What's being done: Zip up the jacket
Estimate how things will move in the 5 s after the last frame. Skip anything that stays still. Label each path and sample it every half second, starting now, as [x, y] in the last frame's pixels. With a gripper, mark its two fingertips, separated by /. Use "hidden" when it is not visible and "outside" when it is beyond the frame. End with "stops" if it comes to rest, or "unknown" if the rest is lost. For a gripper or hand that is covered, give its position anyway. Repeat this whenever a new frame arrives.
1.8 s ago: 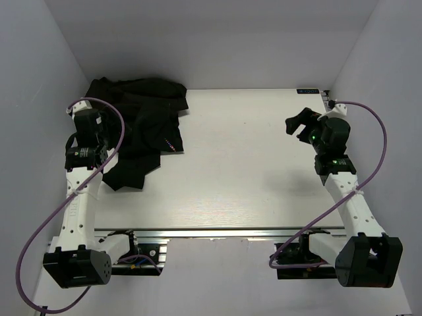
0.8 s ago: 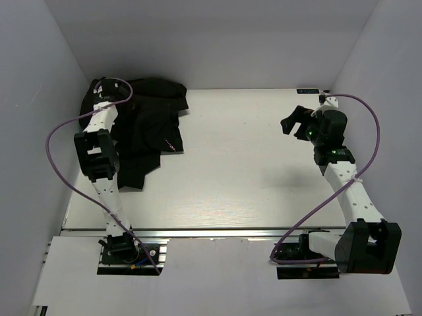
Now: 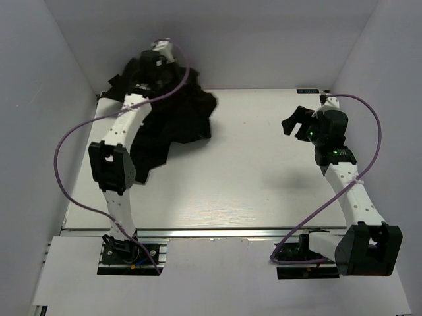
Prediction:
black jacket: [161, 114] [226, 152] [225, 159] [225, 162] [220, 162] [230, 163] [238, 169] [238, 171] [239, 169] [245, 149] [252, 122]
robot's left gripper: [190, 79]/[190, 79] [199, 126]/[206, 126] [169, 157]/[191, 155] [144, 149]/[164, 140] [143, 150]/[163, 141] [136, 148]/[156, 136] [156, 133]/[175, 128] [200, 99]/[213, 110] [216, 118]/[219, 121] [212, 98]/[212, 98] [167, 43]/[167, 43]
robot's right gripper: [283, 122]/[302, 126] [289, 119]/[309, 123] [272, 123]/[291, 125] [226, 93]/[245, 96] [210, 104]/[210, 104] [290, 103]/[290, 103] [297, 145]/[315, 154] [290, 130]/[308, 133] [272, 129]/[284, 131] [283, 104]/[283, 104] [311, 70]/[311, 70]

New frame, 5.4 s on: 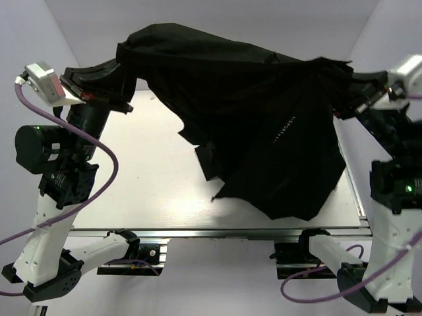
black jacket: [256, 115] [245, 135] [239, 162] [212, 158] [212, 157] [210, 146] [214, 140] stops
robot's left gripper: [138, 47]/[138, 47] [174, 29]/[174, 29] [144, 92]/[144, 92] [109, 96]/[109, 96] [113, 106]/[113, 106] [109, 108]/[109, 108] [104, 109]/[119, 98] [150, 137]/[168, 128] [187, 151]/[189, 150] [181, 134]/[181, 134] [174, 148]/[192, 140]
robot's right gripper: [318, 64]/[318, 64] [258, 78]/[260, 77] [249, 122]/[267, 119] [257, 169]/[277, 166] [263, 174]/[263, 174] [280, 115]/[280, 115] [275, 110]/[293, 104] [253, 159]/[272, 153] [269, 177]/[289, 175] [292, 149]/[292, 149] [281, 162]/[297, 165]

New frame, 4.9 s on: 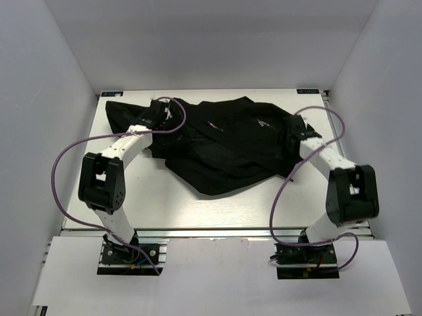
black jacket: [214, 140] [213, 139] [209, 136] [200, 133] [193, 130] [188, 130] [186, 129] [187, 128] [187, 132] [187, 140] [190, 146]
robot's left gripper: [172, 144]/[190, 137] [180, 157]/[197, 150] [173, 150]/[189, 142] [154, 141]/[171, 132] [141, 121]/[157, 114] [124, 136]/[143, 125] [144, 178]/[159, 165] [150, 166]/[160, 158] [151, 144]/[151, 144] [129, 139]/[143, 130] [124, 172]/[142, 159]
robot's right gripper: [282, 157]/[298, 159] [277, 171]/[289, 173] [293, 140]/[293, 140] [292, 142]/[295, 142] [252, 153]/[270, 152] [221, 173]/[233, 161] [216, 178]/[225, 163] [214, 172]/[220, 157] [213, 170]/[213, 170] [225, 175]/[226, 175] [227, 154]/[241, 150]

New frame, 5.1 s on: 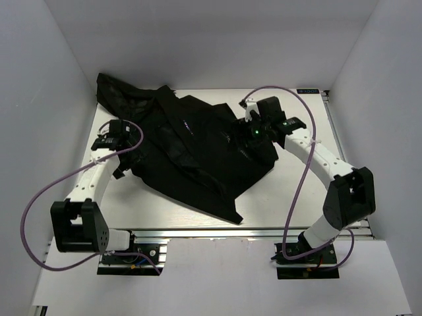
black jacket: [190, 146] [190, 146] [216, 145] [224, 140] [224, 141] [224, 141] [218, 140] [210, 143] stops
robot's left gripper: [124, 174]/[141, 160] [133, 156]/[149, 144] [152, 123]/[168, 116] [161, 118]/[177, 112] [155, 135]/[175, 127] [195, 167]/[212, 162] [168, 154]/[185, 147] [165, 156]/[183, 150] [162, 146]/[181, 139] [195, 161]/[211, 159] [222, 175]/[232, 173]
robot's right gripper: [228, 147]/[243, 142] [239, 129]/[242, 127] [270, 142]/[270, 142] [270, 121]/[286, 121] [242, 173]/[259, 168] [240, 193]/[256, 187] [234, 198]/[245, 193] [221, 200]/[231, 191] [227, 196]/[227, 196] [235, 175]/[235, 175] [233, 180]/[233, 180]

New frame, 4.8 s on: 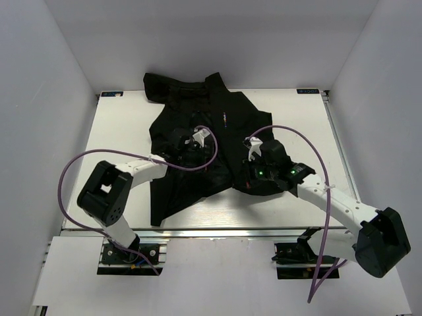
robot's left gripper: [217, 173]/[228, 171] [224, 178]/[233, 175] [233, 173]/[237, 172] [238, 173]/[238, 173] [239, 174]/[239, 174] [239, 173]/[239, 173] [241, 172]/[241, 172] [231, 174]/[241, 174] [234, 178]/[238, 179] [239, 177]/[239, 177] [239, 176]/[239, 176]
robot's right gripper: [234, 181]/[234, 181] [234, 182]/[234, 182] [235, 181]/[235, 181] [238, 179]/[238, 179] [238, 181]/[239, 181] [235, 181]/[241, 180] [238, 180]/[238, 180] [239, 181]/[239, 181] [240, 176]/[240, 176] [240, 174]/[240, 174] [238, 170]/[244, 169]

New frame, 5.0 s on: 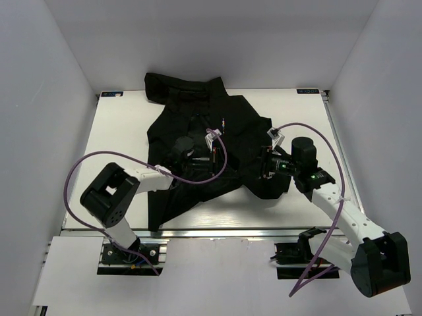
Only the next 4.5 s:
robot's left gripper: [239, 176]/[239, 176] [240, 175]/[240, 175] [241, 173]/[241, 173] [241, 171]/[241, 171] [240, 170]/[241, 170] [238, 173]/[240, 174] [230, 164]/[238, 169] [240, 164]/[242, 166] [240, 166]/[242, 170] [241, 169]/[241, 169]

